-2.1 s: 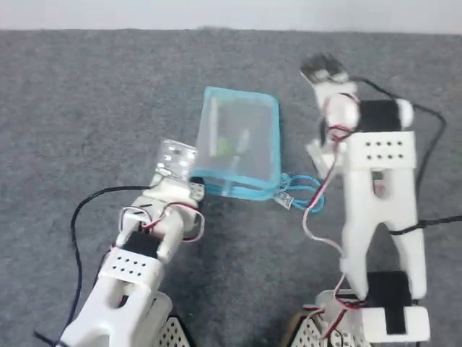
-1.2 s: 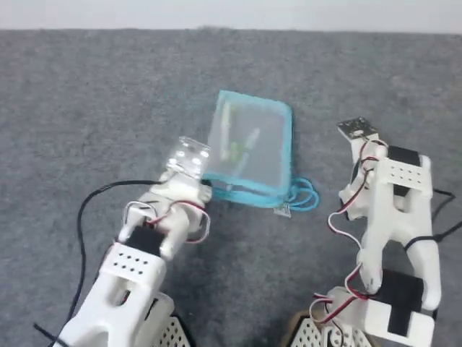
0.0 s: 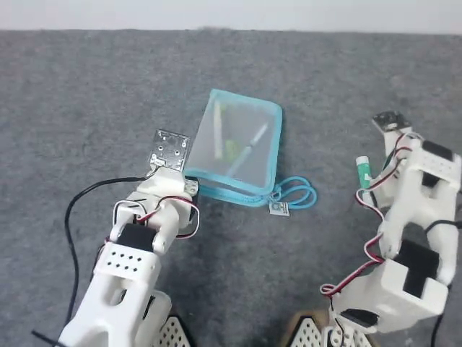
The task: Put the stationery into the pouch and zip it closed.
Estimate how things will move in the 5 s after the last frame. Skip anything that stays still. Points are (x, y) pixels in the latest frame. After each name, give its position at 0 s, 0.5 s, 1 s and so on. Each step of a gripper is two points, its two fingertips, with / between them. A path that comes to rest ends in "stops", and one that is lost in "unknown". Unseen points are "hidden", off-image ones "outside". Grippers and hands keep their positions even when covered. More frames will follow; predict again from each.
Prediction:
pink eraser: hidden hidden hidden hidden (390, 193) hidden hidden (390, 193) hidden hidden (341, 169)
right gripper: (383, 189)/(397, 187) (389, 192)/(405, 187) (395, 194)/(411, 189) (401, 195)/(417, 192) (403, 195)/(420, 194) (388, 189)/(409, 189) (379, 183)/(402, 184) (382, 189)/(403, 191) (382, 192)/(400, 194) (383, 195)/(396, 197) (338, 174)/(350, 171)

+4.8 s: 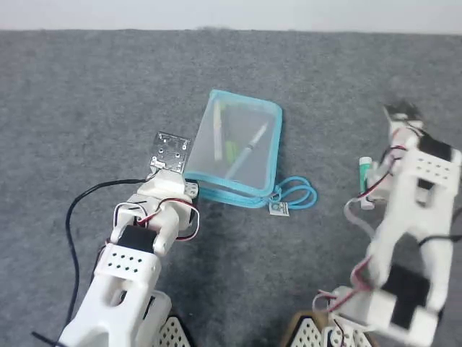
blue mesh zipper pouch: (236, 147) (236, 147) (239, 147) (244, 145) (233, 134) (232, 134) (231, 137) (233, 140) (232, 138) (225, 133) (219, 135)
pink eraser: hidden (296, 201) hidden hidden (275, 160) (273, 162) (260, 171) (259, 179) (253, 175) (239, 158) (230, 166)
left gripper: (188, 172)/(191, 179) (188, 172)/(191, 179) (193, 172)/(196, 178) (201, 172)/(205, 178) (203, 170)/(207, 175) (202, 169)/(207, 174) (201, 169)/(204, 175) (201, 171)/(205, 176) (201, 170)/(205, 176) (199, 168)/(203, 173) (187, 166)/(191, 172)
right gripper: (379, 181)/(392, 181) (294, 206)/(304, 200) (262, 213)/(272, 205) (258, 188)/(269, 181) (268, 156)/(280, 153) (264, 156)/(279, 152) (254, 163)/(270, 156) (264, 164)/(280, 157) (264, 179)/(279, 172) (248, 162)/(260, 155) (243, 166)/(256, 158)

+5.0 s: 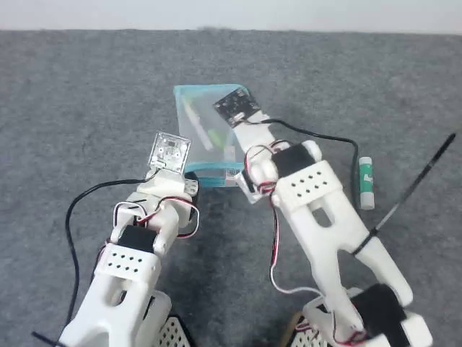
blue mesh zipper pouch: (219, 135) (218, 131) (208, 129) (211, 137) (232, 137) (231, 136) (233, 138) (237, 143) (240, 149) (244, 155) (248, 161)
pink eraser: (230, 166) hidden (233, 136) (238, 135) (257, 123) (253, 113) (254, 110) (261, 118) (267, 126) (275, 134) (284, 141)
left gripper: (187, 166)/(191, 172) (192, 166)/(196, 172) (173, 159)/(178, 164) (162, 156)/(167, 163) (201, 169)/(205, 175) (203, 168)/(206, 175) (203, 168)/(207, 175) (206, 170)/(211, 176) (209, 172)/(215, 178) (205, 173)/(211, 178) (200, 173)/(205, 179)
right gripper: (243, 166)/(256, 158) (232, 162)/(244, 153) (259, 158)/(276, 150) (269, 180)/(285, 172) (262, 176)/(282, 164) (248, 166)/(274, 143) (242, 161)/(272, 132) (243, 170)/(272, 143) (243, 179)/(273, 153) (261, 190)/(288, 167) (283, 202)/(308, 181)

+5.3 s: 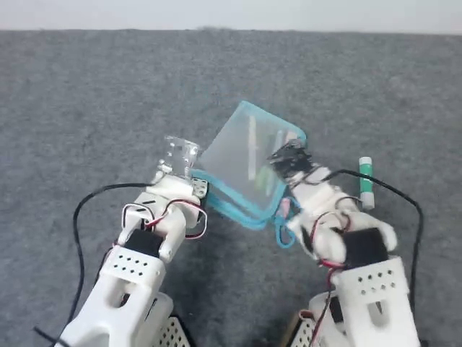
blue mesh zipper pouch: (250, 165) (250, 165) (250, 165) (250, 165) (250, 165) (250, 165) (250, 165) (247, 162) (235, 144) (226, 137) (225, 135)
green and white glue stick: (367, 183) (367, 183) (367, 183) hidden hidden (327, 177) (272, 211) (260, 209) (264, 177) hidden hidden
right gripper: (296, 209)/(319, 190) (350, 200)/(376, 197) (361, 190)/(386, 189) (361, 187)/(382, 186) (361, 185)/(376, 185) (330, 181)/(343, 179) (270, 218)/(279, 208) (255, 214)/(265, 203) (257, 178)/(269, 171) (235, 158)/(248, 150) (227, 153)/(250, 140)

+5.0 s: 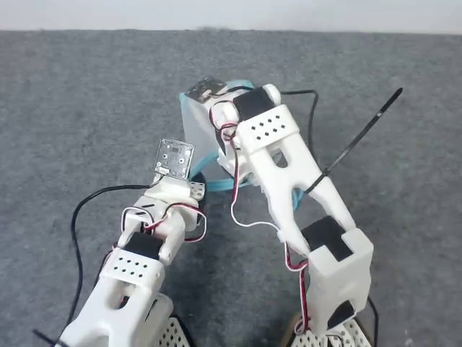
blue mesh zipper pouch: (225, 135) (222, 129) (230, 136) (239, 142) (239, 142) (236, 138) (228, 135) (240, 137) (229, 140) (230, 140) (244, 144)
pink eraser: hidden hidden hidden (250, 108) (250, 108) (244, 105) (234, 101) (249, 103) (236, 102) (235, 101) (264, 110)
green and white glue stick: hidden (204, 134) (210, 135) (216, 136) (216, 136) (213, 134) (205, 132) (215, 133) (204, 131) (204, 131) (226, 131)
right gripper: (227, 153)/(250, 140) (225, 146)/(251, 132) (253, 177)/(283, 156) (281, 207)/(314, 181) (274, 198)/(306, 173) (270, 172)/(296, 144) (268, 165)/(281, 153) (276, 168)/(284, 163) (271, 182)/(279, 178) (273, 182)/(281, 178) (260, 200)/(267, 194)

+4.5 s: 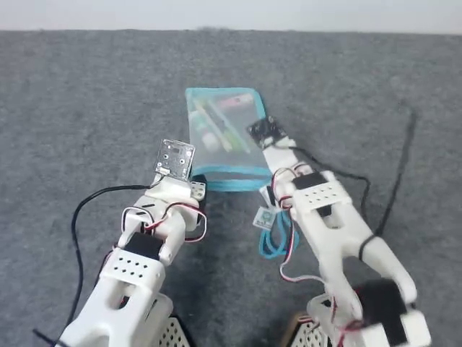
blue mesh zipper pouch: (230, 140) (244, 144) (253, 150) (259, 157) (229, 147) (211, 141) (215, 143) (219, 146) (222, 146) (223, 145) (227, 139)
pink eraser: (235, 101) (264, 110) (285, 122) (302, 134) (261, 119) (233, 108) (240, 110) (246, 112) (248, 112) (248, 113) (246, 109)
green and white glue stick: (204, 131) (226, 131) (234, 138) (238, 145) (205, 137) (184, 130) (189, 131) (194, 131) (196, 132) (196, 132) (201, 131)
left gripper: (195, 169)/(200, 175) (189, 168)/(194, 174) (186, 168)/(192, 174) (188, 164)/(195, 171) (167, 159)/(175, 165) (155, 158)/(164, 164) (160, 160)/(168, 167) (164, 162)/(172, 169) (167, 164)/(175, 171) (169, 165)/(176, 172) (180, 164)/(186, 170)
right gripper: (273, 182)/(281, 178) (260, 200)/(267, 194) (246, 222)/(251, 215) (235, 231)/(239, 224) (233, 205)/(238, 198) (237, 192)/(249, 175) (243, 197)/(265, 166) (250, 203)/(281, 157) (244, 195)/(276, 149) (238, 187)/(258, 157) (246, 169)/(257, 157)

